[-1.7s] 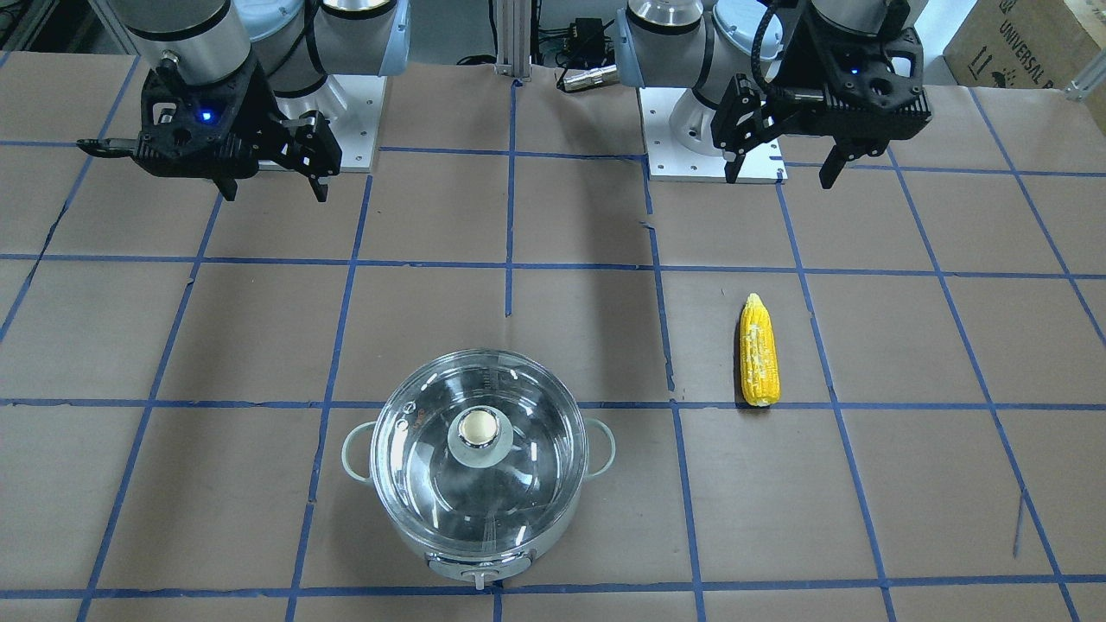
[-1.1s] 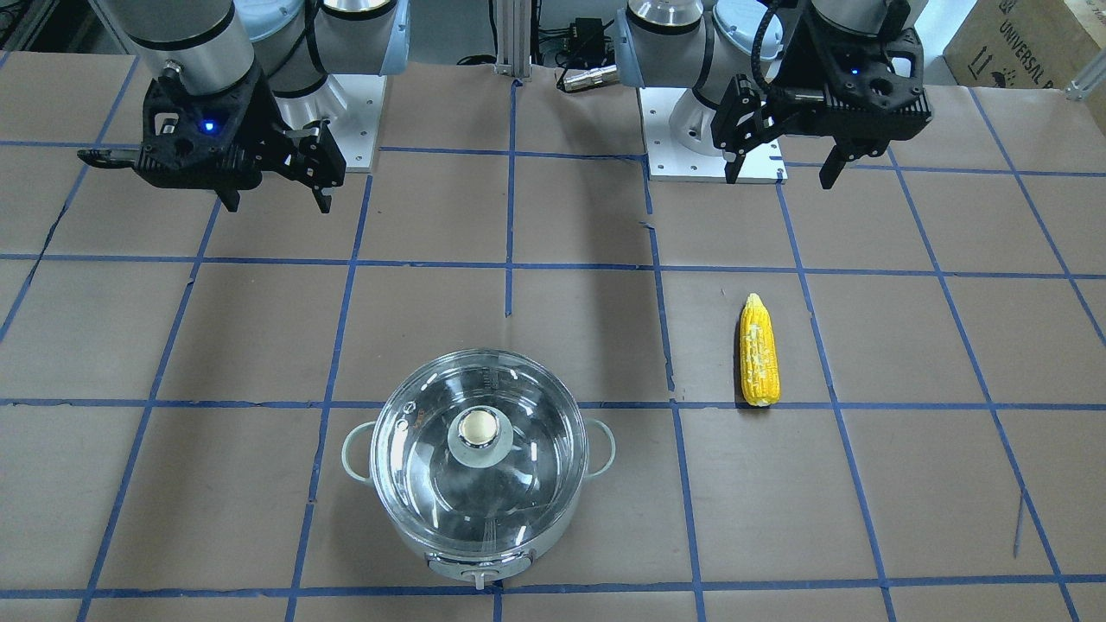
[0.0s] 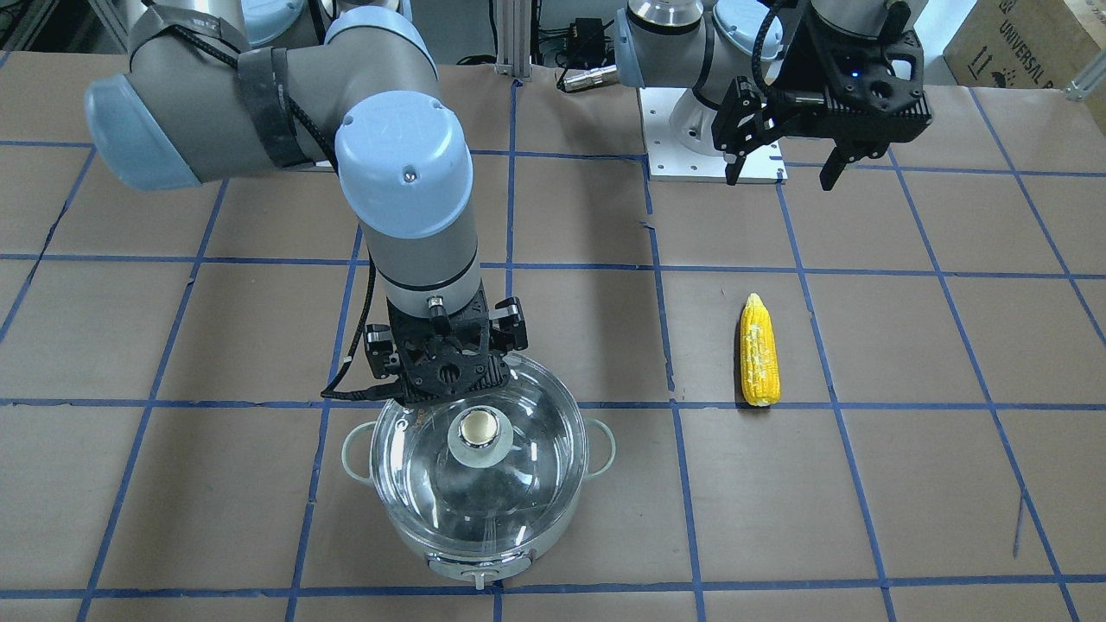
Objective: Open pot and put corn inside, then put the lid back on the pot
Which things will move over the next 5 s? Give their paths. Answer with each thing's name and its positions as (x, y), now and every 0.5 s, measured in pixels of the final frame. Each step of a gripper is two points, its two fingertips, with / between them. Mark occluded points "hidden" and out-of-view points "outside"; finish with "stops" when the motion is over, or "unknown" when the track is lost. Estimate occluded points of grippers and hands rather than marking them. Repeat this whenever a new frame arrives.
glass pot lid with knob: (479, 449) (479, 449) (479, 449) (479, 449) (479, 449) (479, 449) (479, 449) (479, 449) (479, 449) (479, 449) (409, 421)
robot's right gripper: (495, 364)/(417, 378) (503, 387)/(428, 410) (503, 410)/(426, 414) (507, 430)/(429, 430) (514, 435)/(438, 436) (518, 428)/(445, 434) (515, 433)/(443, 443) (514, 438)/(445, 449) (501, 440)/(453, 449) (502, 437)/(459, 446) (464, 406)/(416, 416)

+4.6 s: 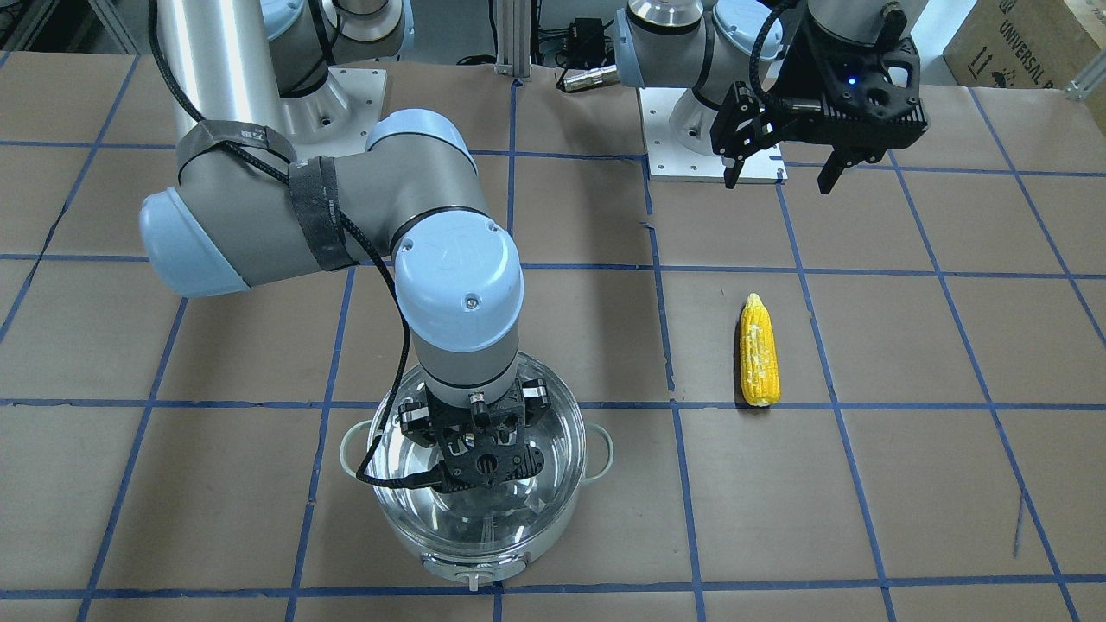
glass pot lid with knob: (479, 449) (397, 416) (305, 419) (211, 428) (117, 437) (120, 438) (122, 439) (125, 440) stops
yellow corn cob: (759, 351) (759, 351) (759, 351) (759, 351) (759, 351) (747, 348) (736, 345) (695, 357) (593, 409) (508, 458) (497, 466)
robot's left gripper: (819, 187)/(732, 183) (833, 201)/(749, 196) (838, 269)/(765, 260) (807, 332)/(742, 321) (791, 367)/(732, 357) (773, 374)/(739, 368) (754, 367)/(734, 365) (700, 387)/(675, 385) (570, 446)/(543, 442) (516, 481)/(494, 477) (520, 493)/(464, 483)
robot's right gripper: (501, 436)/(458, 444) (444, 399)/(395, 410) (223, 398)/(162, 408) (155, 413)/(94, 421) (128, 424)/(68, 430) (128, 425)/(68, 431) (133, 425)/(73, 431) stops

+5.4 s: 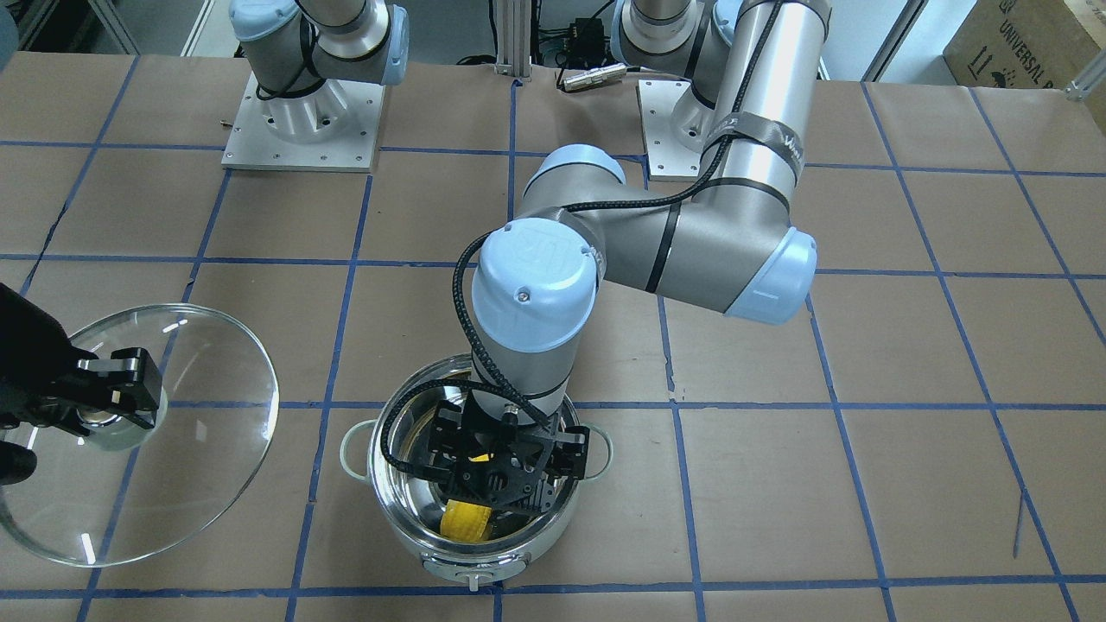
glass pot lid with knob: (135, 434) (258, 425) (381, 416) (457, 414) (470, 422) (483, 429) (488, 434) (487, 438) (486, 442) stops
robot's left gripper: (545, 487)/(463, 472) (672, 406)/(585, 399) (795, 293)/(712, 292) (842, 239)/(755, 243) (831, 229)/(743, 230) (828, 238)/(741, 238) stops
robot's right gripper: (153, 421)/(93, 428) (269, 425)/(213, 432) (417, 416)/(369, 421) (485, 393)/(442, 398) (498, 396)/(455, 401) (510, 411)/(468, 417) (518, 422)/(475, 427) (514, 427)/(472, 433) (515, 437)/(472, 443) stops

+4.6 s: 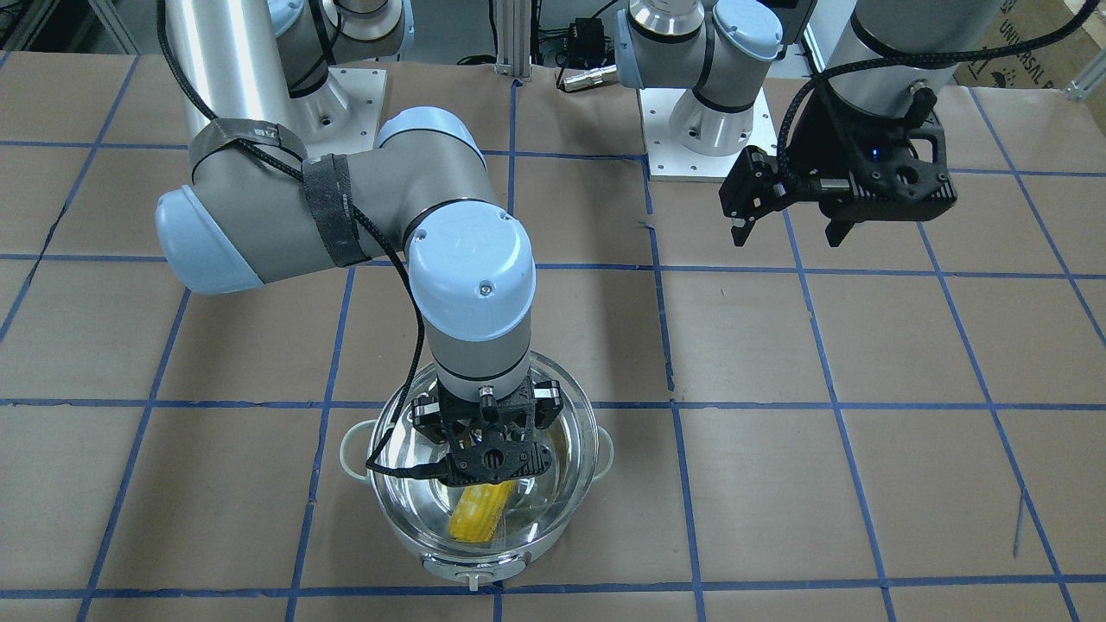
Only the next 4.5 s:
robot's right gripper: (514, 438)/(471, 444) (508, 439)/(465, 445) (505, 440)/(462, 446) (503, 441)/(460, 446) (504, 441)/(460, 446) (517, 437)/(447, 446) (496, 438)/(414, 448) (391, 410)/(293, 423) (294, 291)/(191, 297) (309, 201)/(214, 206)

